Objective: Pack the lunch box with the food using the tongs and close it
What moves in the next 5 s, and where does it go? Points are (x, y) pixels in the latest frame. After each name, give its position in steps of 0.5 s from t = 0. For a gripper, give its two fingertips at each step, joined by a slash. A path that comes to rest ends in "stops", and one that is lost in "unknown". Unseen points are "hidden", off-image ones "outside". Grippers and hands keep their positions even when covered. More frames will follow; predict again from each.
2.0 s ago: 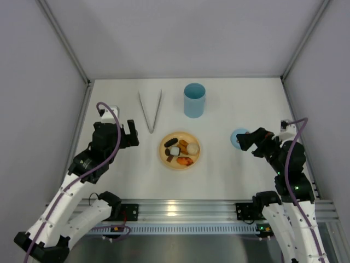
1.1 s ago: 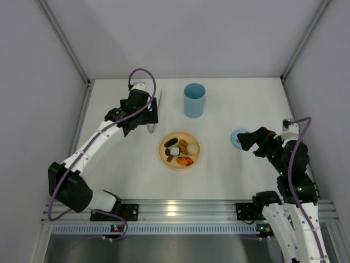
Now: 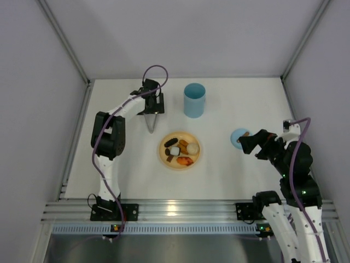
metal tongs: (150, 111) (150, 111) (150, 111) (150, 111) (151, 109) (149, 106) (153, 127) (159, 151) (162, 157) stops
robot's left gripper: (143, 114)/(159, 113) (142, 116)/(159, 115) (142, 117)/(157, 116) (144, 117)/(156, 115) (147, 118)/(156, 117) (143, 116)/(152, 116) (144, 127)/(154, 127) (152, 155)/(162, 159) (153, 158)/(164, 162) (154, 158)/(165, 163) (156, 159)/(167, 163)

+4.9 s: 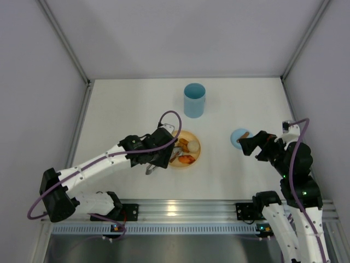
metal tongs: (164, 158) (165, 159) (164, 159) (167, 149) (176, 126) (185, 97) (184, 98) (185, 96) (177, 107) (174, 135) (178, 148)
white sushi piece: (177, 150) (177, 150) (176, 150) (179, 137) (188, 113) (195, 84) (193, 86) hidden hidden hidden hidden
robot's left gripper: (156, 159)/(167, 163) (156, 160)/(167, 164) (158, 161)/(167, 164) (159, 158)/(167, 160) (173, 126)/(181, 128) (175, 98)/(183, 99) (178, 99)/(186, 101) (176, 99)/(189, 101) (169, 96)/(183, 98) (163, 142)/(175, 146) (171, 150)/(182, 155)

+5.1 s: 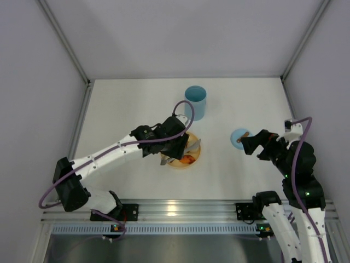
metal tongs: (179, 150) (180, 151) (182, 152) (180, 153) (181, 141) (186, 112) (185, 102) (184, 102) (180, 100) (175, 112) (166, 148)
round cream bun: (193, 146) (193, 146) (193, 146) (193, 146) (195, 132) (200, 98) (196, 91) (194, 94) hidden hidden hidden
robot's left gripper: (171, 151)/(182, 155) (172, 152)/(183, 156) (174, 154)/(184, 158) (175, 155)/(181, 157) (178, 144)/(183, 146) (182, 113)/(188, 115) (182, 104)/(187, 105) (179, 105)/(188, 106) (178, 103)/(189, 105) (163, 114)/(174, 117) (158, 150)/(169, 154)

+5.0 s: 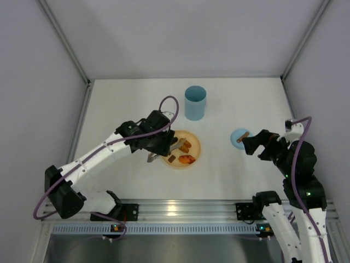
metal tongs: (166, 147) (170, 152) (171, 152) (171, 153) (171, 155) (172, 156) (174, 156) (174, 156) (174, 150) (181, 129) (186, 110)
orange-brown drumstick: (183, 147) (183, 147) (183, 147) (183, 147) (184, 148) (184, 148) (185, 148) (185, 149) (185, 145) (194, 119) (197, 101)
robot's left gripper: (158, 149)/(169, 153) (162, 153)/(172, 157) (163, 153)/(174, 157) (164, 155)/(174, 159) (163, 159)/(174, 162) (165, 160)/(175, 164) (166, 158)/(177, 162) (167, 159)/(176, 162) (167, 151)/(176, 155) (176, 127)/(185, 130) (182, 107)/(192, 109)

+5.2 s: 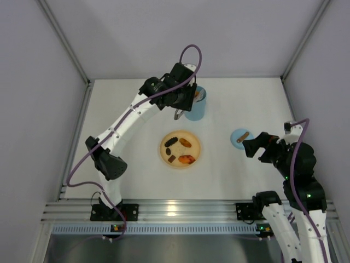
metal tongs: (188, 103) (186, 102) (187, 101) (188, 99) (179, 112) (173, 133) (175, 147) (177, 147) (178, 148) (178, 144) (181, 131)
orange-brown oblong food piece: (185, 142) (185, 142) (185, 142) (185, 142) (185, 142) (185, 142) (185, 142) (185, 142) (185, 142) (186, 138) (190, 122)
robot's left gripper: (180, 104)/(190, 107) (177, 103)/(187, 105) (179, 103)/(190, 105) (179, 101)/(192, 104) (170, 106)/(182, 110) (162, 142)/(173, 147) (166, 147)/(178, 152) (169, 148)/(180, 152) (171, 149)/(181, 153) (171, 148)/(179, 151) (172, 134)/(181, 137)

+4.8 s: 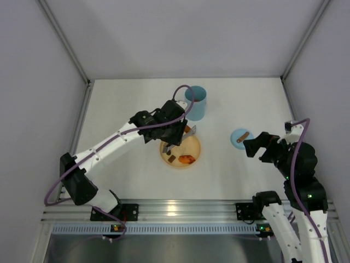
metal tongs: (179, 138) (185, 119) (189, 104) (183, 102) (181, 99) (174, 105) (161, 134) (159, 145) (162, 147) stops
orange-brown oblong food piece: (188, 129) (196, 107) (197, 94) hidden hidden hidden hidden hidden hidden hidden hidden
robot's left gripper: (172, 138)/(180, 142) (179, 119)/(188, 122) (181, 104)/(190, 106) (178, 104)/(187, 106) (179, 103)/(187, 106) (164, 104)/(174, 107) (150, 142)/(160, 146) (153, 146)/(163, 149) (155, 148)/(165, 151) (156, 149)/(166, 153) (158, 150)/(164, 152)

